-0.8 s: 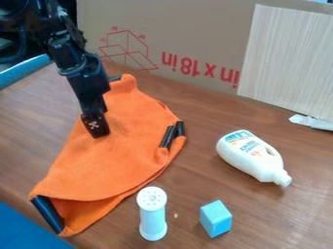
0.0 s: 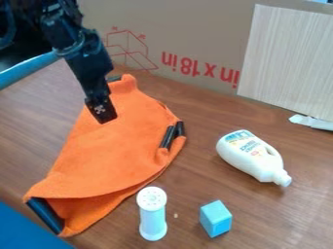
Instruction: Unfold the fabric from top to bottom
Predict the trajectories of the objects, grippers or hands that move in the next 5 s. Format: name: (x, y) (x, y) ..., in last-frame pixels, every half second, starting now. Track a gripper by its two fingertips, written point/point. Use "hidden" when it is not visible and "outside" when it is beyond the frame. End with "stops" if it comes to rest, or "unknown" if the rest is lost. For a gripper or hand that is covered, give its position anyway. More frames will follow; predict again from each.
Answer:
orange cloth with black tape: (111, 155) (111, 155) (111, 155) (111, 155) (111, 155) (111, 155) (110, 155) (108, 155) (105, 155) (84, 152) (74, 150)
black robot gripper: (108, 121)/(108, 95) (142, 131)/(124, 106) (170, 136)/(140, 113) (176, 141)/(145, 119) (170, 148)/(145, 130) (162, 149)/(149, 140) (152, 137)/(149, 135) (119, 127)/(115, 125) (68, 125)/(65, 123) outside outside

